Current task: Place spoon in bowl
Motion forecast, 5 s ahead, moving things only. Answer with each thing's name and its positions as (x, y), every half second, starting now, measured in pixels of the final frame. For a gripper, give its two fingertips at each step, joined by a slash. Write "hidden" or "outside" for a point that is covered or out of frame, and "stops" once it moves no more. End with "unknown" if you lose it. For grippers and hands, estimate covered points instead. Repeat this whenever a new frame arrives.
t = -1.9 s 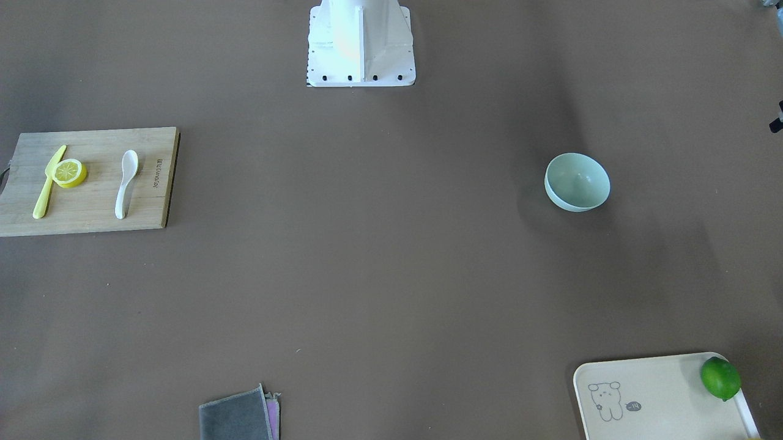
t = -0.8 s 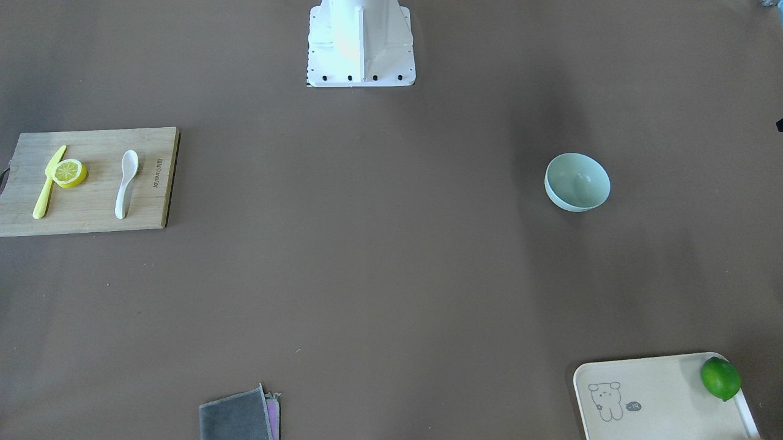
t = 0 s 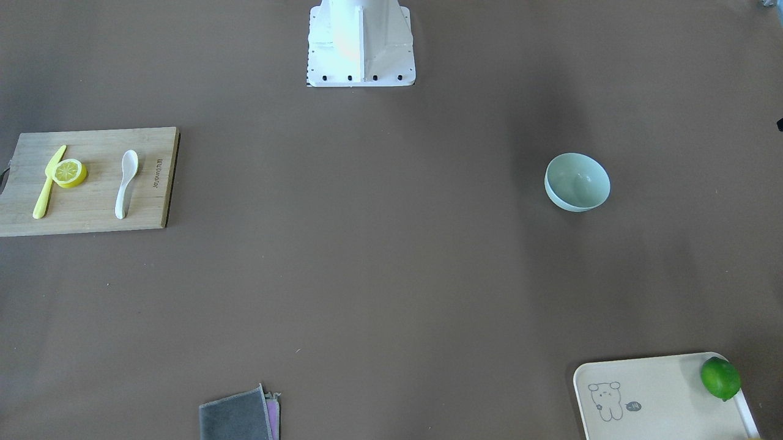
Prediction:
pale green bowl: (577, 182) (577, 182) (577, 182) (577, 182) (577, 182) (577, 182) (573, 185) (566, 189) (518, 196) (464, 197) (413, 196)
robot's left gripper: outside/(778, 132) outside/(779, 135) outside/(780, 137) outside/(772, 145) (716, 178)/(671, 167) (652, 199)/(611, 188) (616, 204)/(584, 194) (594, 202)/(588, 201) (553, 206)/(551, 206) (478, 199)/(476, 199) (430, 197)/(428, 197)
robot's right gripper: outside outside outside outside (9, 197)/outside (65, 192)/(22, 210) (97, 192)/(55, 209) (101, 187)/(59, 205) (111, 190)/(74, 202) (135, 194)/(103, 200) (136, 196)/(108, 201)

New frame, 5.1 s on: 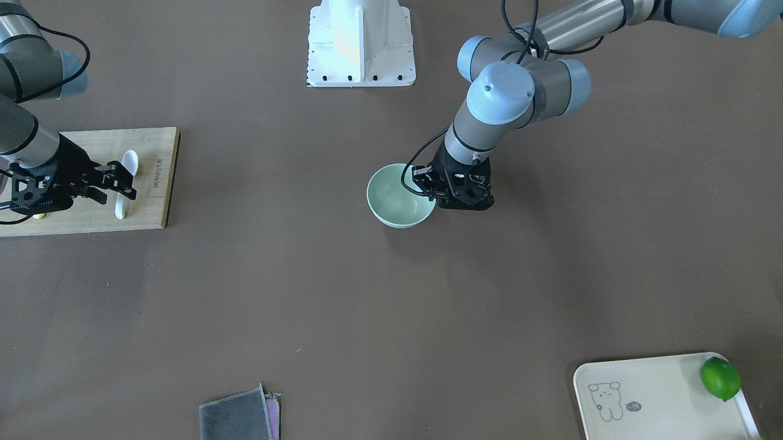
pale green bowl: (401, 196) (395, 195) (388, 195) stops
white spoon: (126, 180) (127, 179) (128, 179) (147, 177) (223, 170) (300, 163) (335, 169) (355, 180) (370, 195) (376, 205) (376, 205)
robot's left gripper: (424, 196)/(423, 196) (414, 193)/(412, 192) (409, 191)/(406, 191) (424, 189)/(394, 187) (477, 179)/(436, 174) (571, 186)/(530, 176) (620, 190)/(579, 179) (621, 191)/(581, 180) (621, 192)/(580, 180) (632, 192)/(590, 181) (711, 191)/(665, 180)
robot's right gripper: (135, 196)/(108, 200) (136, 197)/(114, 200) (131, 198)/(123, 199) (139, 196)/(131, 198) (193, 202)/(185, 203) (298, 183)/(289, 183) (362, 179)/(354, 178) (369, 190)/(361, 188) (368, 199)/(352, 195) (326, 198)/(285, 189) (186, 202)/(138, 202)

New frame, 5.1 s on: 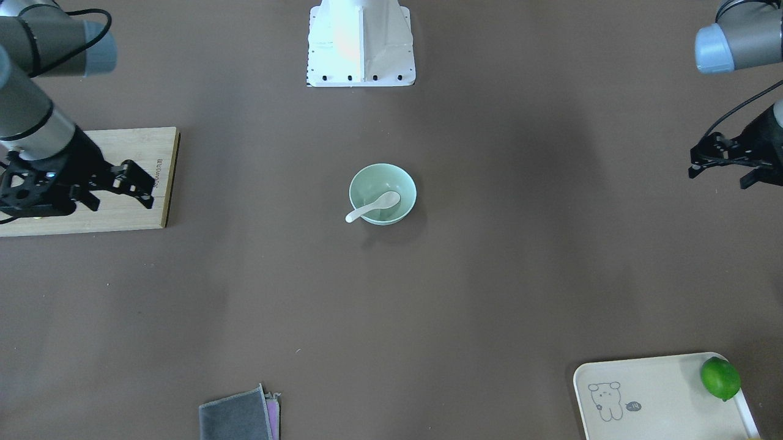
robot's left gripper: (737, 188)/(689, 177) outside/(765, 153) outside outside outside outside outside outside outside stops
robot's right gripper: (152, 204)/(103, 206) (10, 208)/outside outside outside outside outside stops

